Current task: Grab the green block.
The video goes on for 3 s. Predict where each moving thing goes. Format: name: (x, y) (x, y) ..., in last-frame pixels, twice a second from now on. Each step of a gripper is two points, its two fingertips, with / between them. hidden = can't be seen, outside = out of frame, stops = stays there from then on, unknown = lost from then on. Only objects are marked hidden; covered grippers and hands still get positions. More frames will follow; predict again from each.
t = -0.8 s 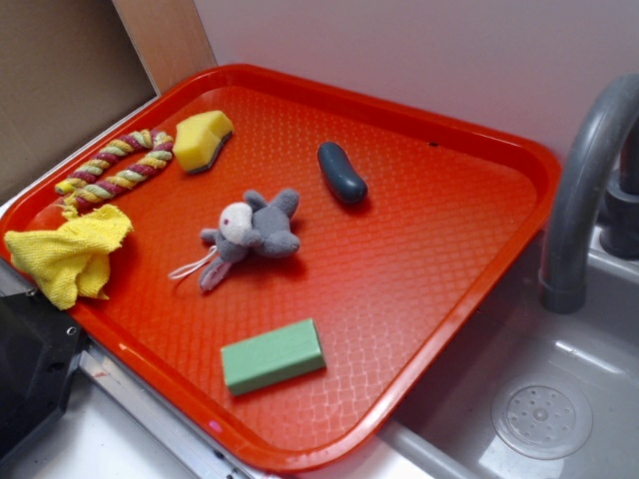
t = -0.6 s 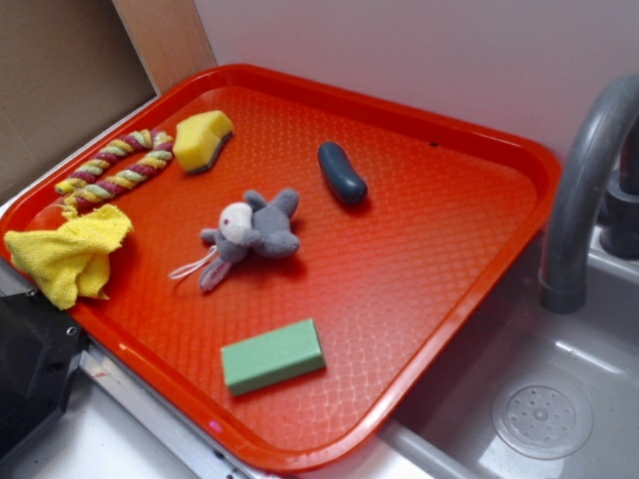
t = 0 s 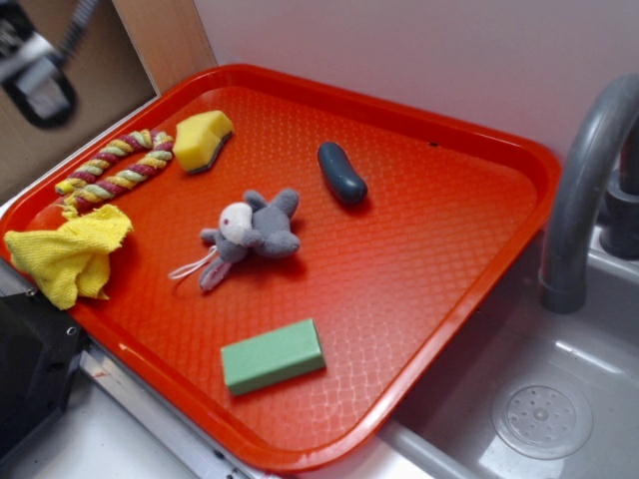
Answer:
green block: (273, 356) (273, 356) (273, 356) (273, 356) (276, 352) (272, 344) (219, 179)
robot's right gripper: (37, 67)/(70, 94) (193, 175)/(216, 222) (242, 263)/(263, 326) (255, 309)/(271, 376) (265, 328)/(276, 386) (263, 325)/(275, 374) (201, 183)/(223, 219)

